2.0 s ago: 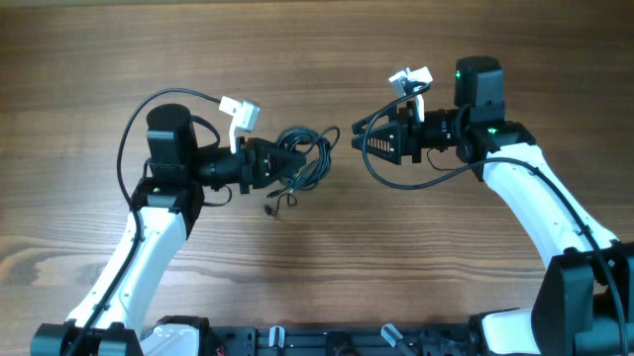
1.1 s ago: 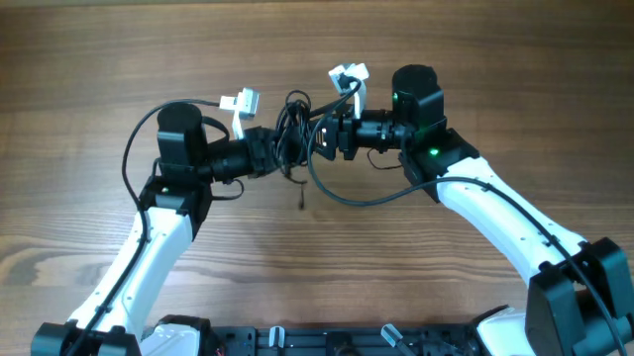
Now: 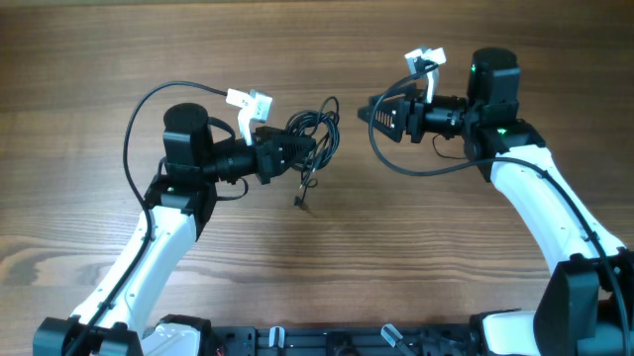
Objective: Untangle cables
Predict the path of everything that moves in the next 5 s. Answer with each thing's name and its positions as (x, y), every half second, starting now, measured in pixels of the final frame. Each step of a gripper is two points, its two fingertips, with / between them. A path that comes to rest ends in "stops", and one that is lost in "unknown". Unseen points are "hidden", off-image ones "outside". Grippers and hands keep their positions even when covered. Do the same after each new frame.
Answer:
black USB cable: (316, 139) (311, 141) (316, 154) (320, 167) (323, 173) (333, 173) (359, 178) (351, 176) (345, 183) (339, 186) (338, 188)
thick black cable: (313, 141) (308, 143) (312, 156) (316, 168) (319, 175) (321, 174) (328, 175) (325, 170) (321, 180) (314, 178) (315, 178)
thin black cable: (312, 150) (309, 153) (312, 165) (314, 177) (316, 183) (321, 180) (335, 175) (333, 165) (329, 177) (322, 180) (323, 183)
robot's left gripper: (312, 140)/(313, 141) (310, 145)/(311, 146) (314, 151)/(315, 152) (298, 163)/(298, 164) (321, 177)/(321, 178) (326, 178)/(326, 179) (328, 177)/(328, 179) (324, 171)/(325, 172) (323, 183)/(323, 184) (310, 165)/(312, 168) (302, 141)/(315, 155)
robot's right gripper: (359, 114)/(369, 103) (325, 117)/(341, 106) (324, 121)/(341, 109) (377, 157)/(392, 134) (350, 166)/(362, 145) (329, 142)/(343, 129) (430, 104)/(462, 111) (381, 132)/(406, 114) (345, 186)/(352, 149) (341, 181)/(341, 181) (340, 184)/(340, 184)

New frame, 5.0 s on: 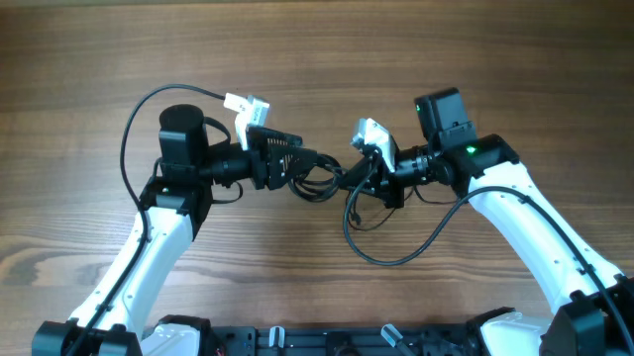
black USB cable: (338, 188) (341, 201) (342, 199) (333, 183) (324, 168) (322, 163) (326, 161) (336, 162) stops
thick black cable: (315, 178) (320, 195) (321, 193) (308, 174) (296, 155) (293, 150) (294, 151) (295, 153) (297, 154) stops
thin black cable: (323, 183) (329, 201) (330, 199) (317, 181) (304, 164) (301, 159) (302, 157) (302, 157) (302, 159) stops
robot's left gripper: (302, 141)/(315, 155) (307, 175)/(318, 193) (313, 179)/(314, 180) (299, 138)/(300, 138) (283, 145)/(284, 145) (279, 142)/(280, 142) (281, 143)/(282, 143) (285, 145)/(285, 144) (287, 146)/(288, 146) stops
robot's right gripper: (340, 184)/(340, 184) (341, 198)/(341, 198) (342, 202)/(342, 202) (323, 200)/(324, 197) (312, 159)/(348, 162) (311, 146)/(322, 196) (319, 134)/(321, 165) (332, 142)/(332, 143) (315, 135)/(316, 135) (299, 150)/(305, 152) (326, 143)/(351, 170)

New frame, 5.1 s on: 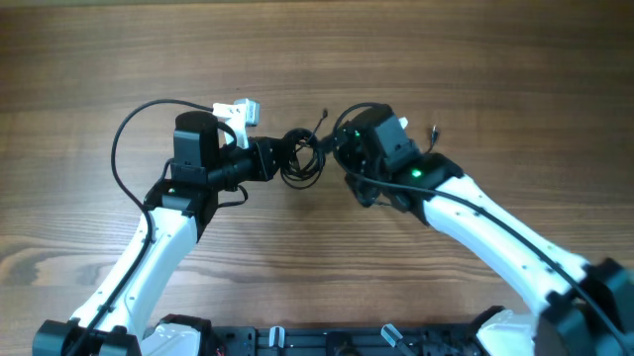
black USB cable: (337, 163) (335, 159) (333, 161) (336, 163) (337, 164) (333, 160) (321, 151) (322, 151) (317, 154) (320, 158) (323, 161)
thick black cable: (302, 154) (301, 156) (296, 161) (302, 164) (306, 166) (305, 166) (305, 161) (299, 159) (292, 161) (297, 170) (301, 175)
thin black cable: (305, 163) (304, 164) (299, 167) (304, 170) (308, 172) (308, 171) (309, 165) (303, 173) (292, 179) (296, 181) (301, 181)
robot's left gripper: (290, 145)/(291, 145) (288, 149)/(289, 148) (282, 152)/(283, 152) (283, 151)/(284, 151) (293, 156)/(294, 156) (294, 157)/(294, 157) (288, 157)/(289, 157) (294, 149)/(294, 148) (286, 154)/(308, 137) (290, 149)/(304, 134) (277, 169)/(294, 152)
robot's right gripper: (321, 141)/(347, 180) (310, 121)/(327, 162) (302, 116)/(325, 153) (330, 136)/(355, 173) (315, 111)/(331, 138) (315, 138)/(316, 138) (313, 150)/(313, 150) (299, 160)/(299, 160) (285, 172)/(287, 172) (290, 165)/(328, 171) (340, 157)/(378, 168)

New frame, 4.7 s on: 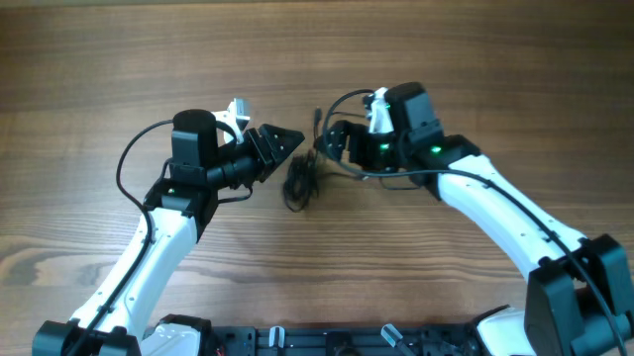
black USB cable: (323, 161) (323, 161) (329, 161) (335, 157) (336, 158) (337, 159) (334, 160) (340, 160) (378, 156) (390, 144) (389, 144)
thick black cable: (302, 176) (300, 175) (309, 176) (316, 173) (312, 178) (309, 182) (311, 184) (318, 184) (346, 179) (363, 176) (363, 176)
thin black cable: (302, 182) (300, 181) (309, 182) (315, 179) (312, 183) (310, 187) (312, 189) (320, 188) (348, 178) (365, 172) (365, 172)
robot's left gripper: (291, 149)/(302, 137) (264, 173)/(286, 156) (317, 187)/(321, 187) (303, 163)/(347, 167) (242, 193)/(276, 162) (239, 196)/(269, 161) (284, 203)/(317, 181) (294, 204)/(313, 189) (255, 193)/(273, 166) (300, 154)/(325, 132) (337, 164)/(344, 154)
robot's right gripper: (317, 144)/(351, 156) (343, 156)/(382, 166) (344, 155)/(383, 165) (344, 155)/(383, 164) (307, 174)/(330, 173) (301, 185)/(316, 185) (315, 166)/(315, 167) (397, 85)/(397, 85) (575, 94)/(575, 95) (480, 123)/(513, 152) (476, 121)/(510, 150)

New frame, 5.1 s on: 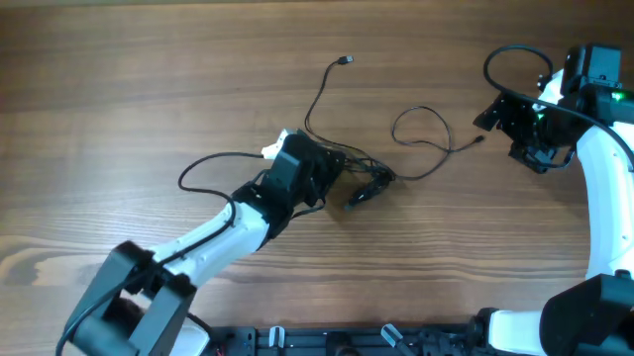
black USB cable: (389, 144) (387, 141) (349, 133) (370, 133) (387, 138) (400, 146) (408, 151) (399, 148) (383, 139) (365, 126) (392, 128)
thick black cable: (363, 176) (362, 174) (325, 139) (323, 132) (344, 134) (380, 141) (402, 145) (387, 141) (361, 137) (335, 140) (311, 149)
thin black cable: (365, 172) (364, 171) (328, 150) (332, 140) (354, 141) (387, 148) (407, 152) (393, 149) (367, 146) (338, 144) (302, 155)
robot's left gripper: (337, 165)/(343, 155) (340, 147)/(340, 147) (320, 110)/(320, 110) (236, 100)/(236, 100) (165, 120)/(165, 120) (250, 144)/(262, 124) (364, 171)/(375, 137) (372, 159)/(372, 159) (329, 119)/(330, 119) (311, 129)/(311, 129) (236, 159)/(236, 159)
robot's right gripper: (476, 121)/(510, 151) (412, 147)/(449, 163) (341, 164)/(371, 164) (421, 151)/(422, 151) (496, 163)/(499, 166) (454, 139)/(484, 172) (469, 172)/(498, 212) (462, 168)/(502, 201) (380, 156)/(409, 170) (348, 151)/(349, 152) (545, 96)/(546, 96)

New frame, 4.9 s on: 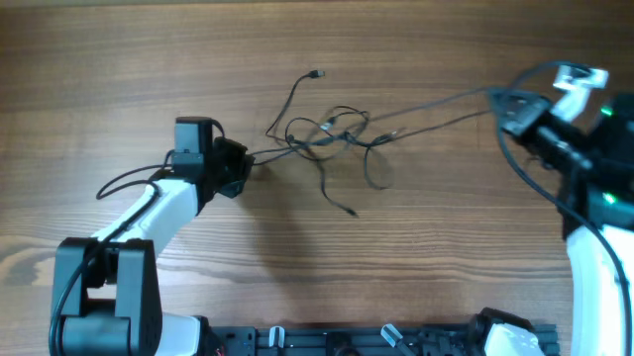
black USB cable: (386, 121) (415, 159) (401, 163) (418, 157) (465, 161) (497, 172) (498, 165) (500, 156) (599, 141) (613, 142) (611, 142)
thick black cable: (320, 143) (273, 171) (272, 172) (273, 170) (258, 170) (240, 171) (240, 171) (240, 171) (240, 171) (249, 168) (281, 156)
thin black cable: (311, 151) (267, 172) (265, 172) (264, 172) (246, 174) (224, 176) (224, 176) (224, 176) (224, 176) (231, 172) (261, 161)
robot's left gripper: (252, 160)/(252, 160) (153, 165)/(153, 164) (170, 167)/(170, 167) (172, 167)/(172, 167) (125, 186)/(125, 186) (134, 198)/(134, 198) (136, 201)/(136, 201) (138, 203)/(138, 203) (138, 203)/(138, 203) (147, 198)/(147, 198) (229, 158)/(229, 157)
robot's right gripper: (493, 92)/(493, 92) (603, 141)/(603, 141) (495, 149)/(514, 185) (363, 163)/(373, 175) (524, 133)/(524, 133) (560, 189)/(568, 204) (520, 194)/(548, 228) (536, 178)/(537, 179) outside outside outside

